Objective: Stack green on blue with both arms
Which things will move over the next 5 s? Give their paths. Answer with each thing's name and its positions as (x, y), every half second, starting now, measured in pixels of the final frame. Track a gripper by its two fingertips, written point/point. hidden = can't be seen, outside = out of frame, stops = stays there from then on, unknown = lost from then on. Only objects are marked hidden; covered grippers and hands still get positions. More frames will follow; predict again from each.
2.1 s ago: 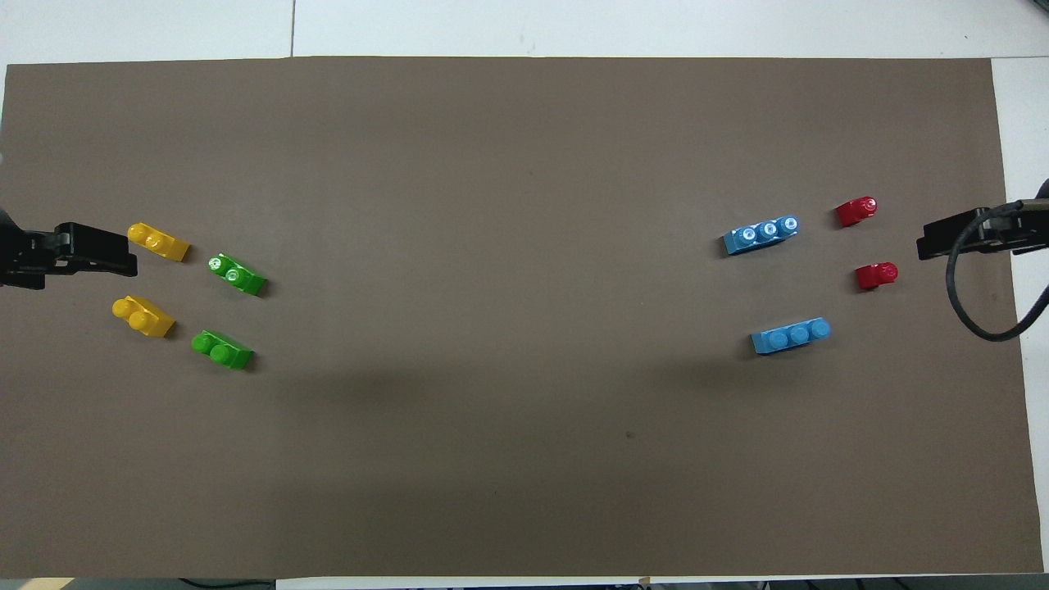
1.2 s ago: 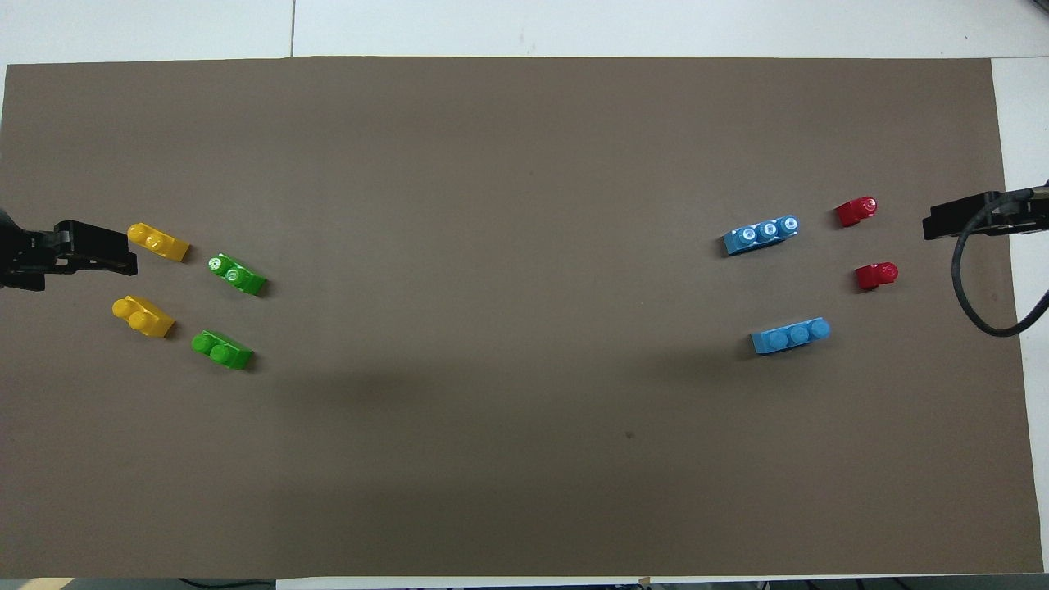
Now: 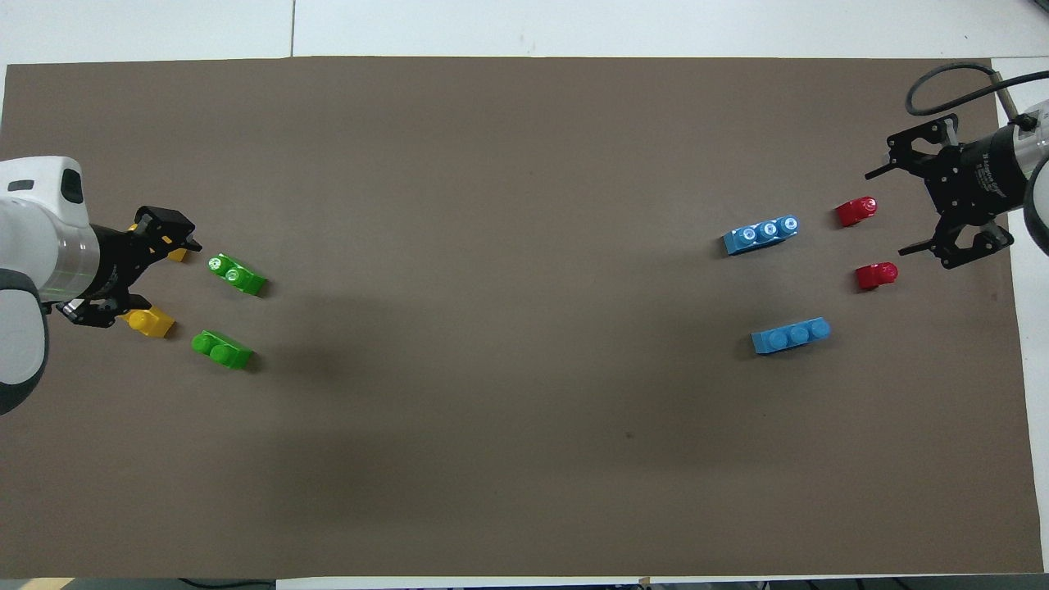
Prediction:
green brick: (238, 274) (238, 274) (238, 274) (238, 274) (238, 274) (238, 274) (237, 274) (236, 276) (232, 268) (218, 251) (295, 243)
long blue brick: (761, 234) (761, 234) (761, 234) (761, 234) (761, 234) (761, 234) (761, 234) (758, 230) (735, 211) (647, 201) (487, 254)
robot's left gripper: (191, 244)/(145, 298) (221, 236)/(186, 289) (231, 243)/(200, 295) (240, 246)/(213, 297) (241, 247)/(215, 298) (235, 245)/(210, 295) (238, 247)/(213, 297) (233, 261)/(224, 280) (228, 249)/(219, 268) (205, 224)/(195, 246) (285, 230)/(280, 254)
robot's right gripper: (904, 247)/(872, 178) (850, 254)/(830, 192) (826, 253)/(810, 195) (804, 245)/(792, 189) (782, 246)/(771, 192) (774, 250)/(764, 196) (779, 256)/(768, 203) (769, 246)/(763, 219) (738, 218)/(735, 197) (603, 217)/(604, 194) (489, 273)/(490, 250)

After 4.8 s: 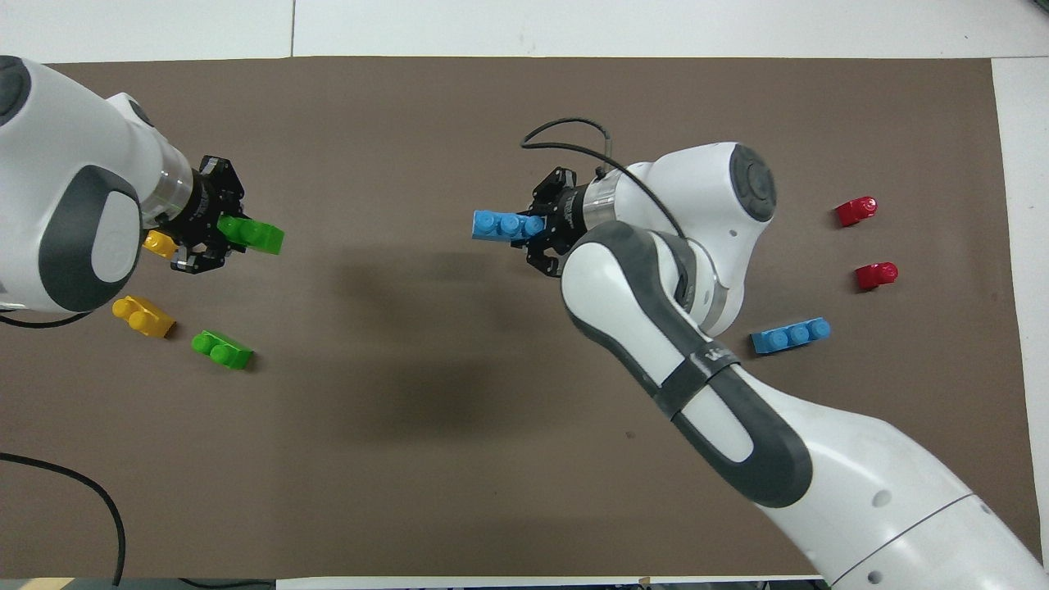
green brick: (249, 234) (358, 255) (390, 270) (423, 292) (439, 308) (447, 311) (460, 311) stops
long blue brick: (510, 226) (458, 291) (464, 308) (472, 318) (476, 319) (477, 318) stops
robot's left gripper: (243, 223)/(236, 246) (346, 244)/(343, 269) (374, 263)/(375, 287) (409, 285)/(410, 308) (426, 301)/(427, 324) (432, 299)/(433, 322) (444, 303)/(446, 325) (450, 301)/(452, 323) (446, 291)/(448, 331) (394, 265)/(391, 328) (285, 234)/(261, 300)
robot's right gripper: (521, 240)/(523, 218) (469, 303)/(469, 281) (476, 319)/(476, 298) (485, 330)/(485, 310) (487, 331)/(486, 310) (488, 329)/(488, 308) (492, 324)/(492, 304) (492, 324)/(492, 303) (493, 325)/(494, 301) (533, 311)/(538, 256) (681, 263)/(670, 204)

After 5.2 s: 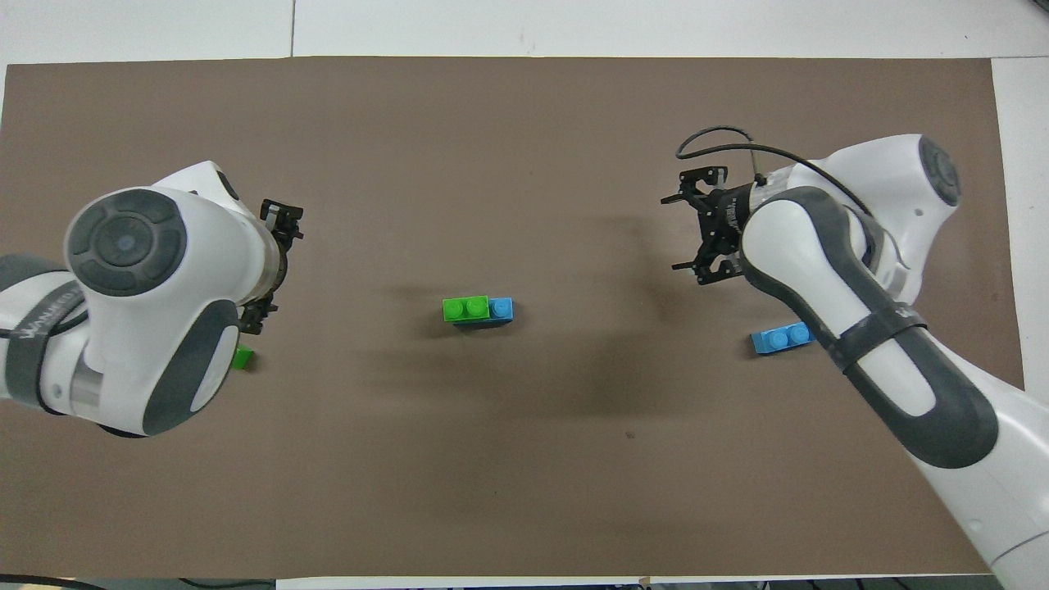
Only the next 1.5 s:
robot's left gripper: (230, 229)/(189, 289) (128, 245)/(47, 272) (125, 251)/(36, 264) (129, 261)/(41, 272)
robot's right gripper: (740, 254)/(717, 197) (882, 231)/(822, 196) (994, 245)/(905, 247) (986, 251)/(897, 255)

